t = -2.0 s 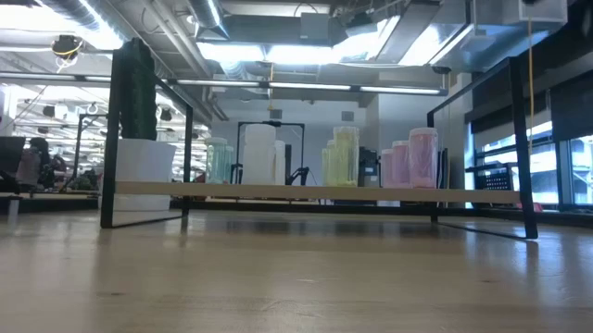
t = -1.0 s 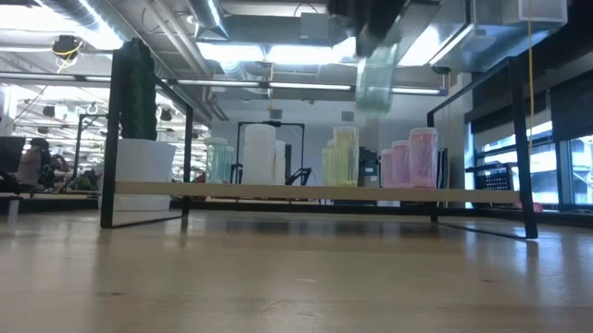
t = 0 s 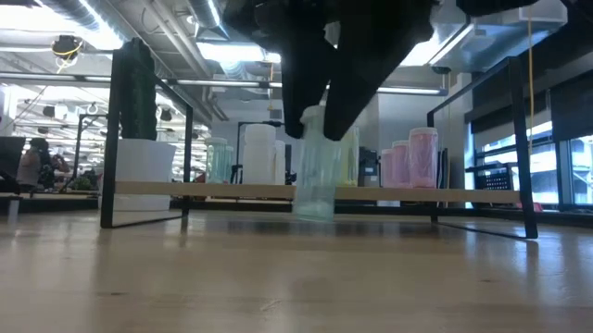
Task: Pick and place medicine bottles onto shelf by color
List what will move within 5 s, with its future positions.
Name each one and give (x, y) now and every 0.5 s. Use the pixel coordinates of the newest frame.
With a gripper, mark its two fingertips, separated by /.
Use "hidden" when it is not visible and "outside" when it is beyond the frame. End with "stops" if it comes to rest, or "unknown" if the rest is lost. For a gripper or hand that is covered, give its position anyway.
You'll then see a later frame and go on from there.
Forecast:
green translucent pill bottle: (318, 163) (330, 185) (341, 204) (355, 204) stops
robot's right gripper: (334, 145)/(303, 144) (325, 149)/(296, 147) (353, 197)/(326, 192) (375, 207)/(331, 203) (377, 208)/(321, 201) (371, 136)/(313, 143) (395, 52)/(339, 73) outside outside outside outside

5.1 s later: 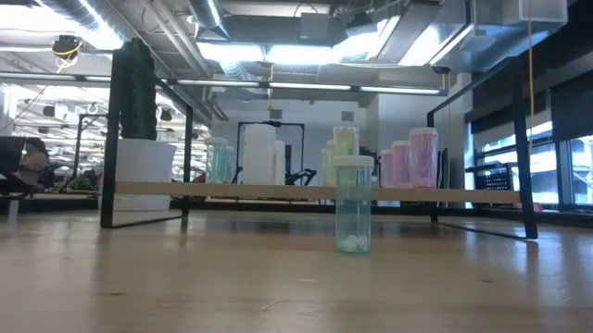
green translucent pill bottle: (354, 204) (354, 204) (354, 204) (354, 204) (354, 204) (354, 204) (354, 204) (354, 204) (354, 204) (354, 204) (340, 185)
robot's left gripper: outside outside (324, 13)/outside (359, 76)/(398, 38) (348, 86)/(386, 59) (339, 128)/(389, 115) (335, 156)/(379, 155) (337, 181)/(382, 183) (340, 187)/(385, 190) (347, 188)/(373, 191) (352, 190)/(366, 191)

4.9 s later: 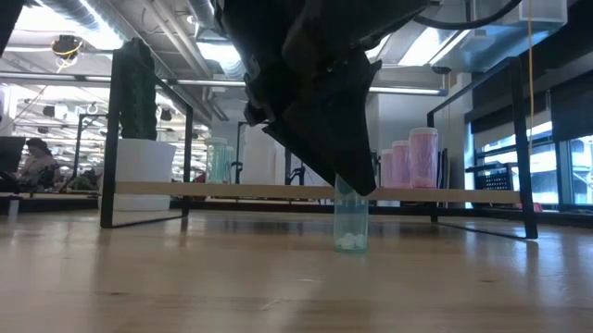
green translucent pill bottle: (352, 203) (290, 111) (235, 37) (204, 34) (194, 36) (200, 49) (201, 72) (203, 95) (207, 100) (213, 80) (203, 107)
robot's left gripper: (351, 189)/(366, 190) (344, 148)/(357, 144) (232, 35)/(243, 25) (199, 26)/(211, 17) (194, 35)/(206, 28) (196, 49)/(208, 44) (189, 103)/(201, 101) (198, 117)/(210, 116) (212, 98)/(220, 97) (214, 79)/(227, 73) (197, 97)/(211, 93)

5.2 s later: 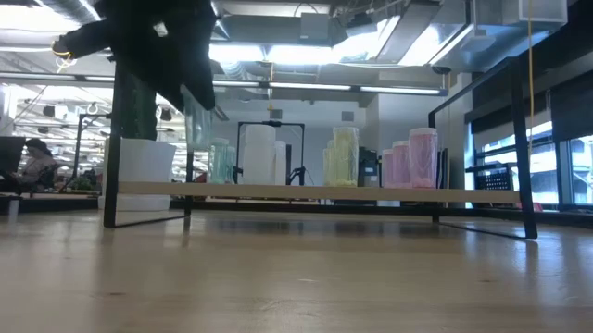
green translucent pill bottle: (198, 117) (197, 125) (197, 132) (198, 136) (198, 140) (199, 148) stops
robot's left gripper: (195, 108)/(209, 105) (194, 119)/(208, 118) (194, 125)/(208, 124) (198, 132)/(212, 131) (197, 134)/(213, 134) (194, 135)/(215, 134) (188, 135)/(216, 136) (190, 118)/(217, 117) (218, 1)/outside outside outside

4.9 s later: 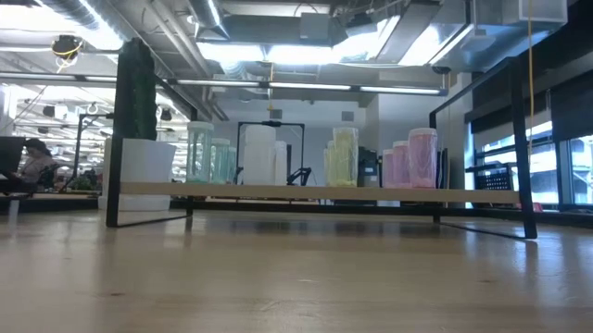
robot's left gripper: outside outside outside outside outside outside outside (141, 9)/(141, 9) outside outside (145, 37)/(145, 37)

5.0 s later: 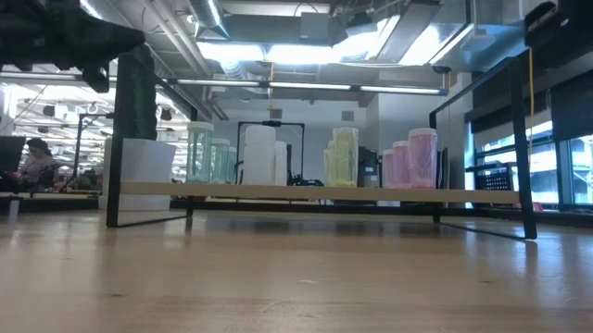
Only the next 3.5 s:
robot's left gripper: (145, 37)/(145, 37) (145, 43)/(145, 43) (148, 70)/(148, 70) stops
robot's right gripper: outside outside (544, 14)/(538, 18) stops

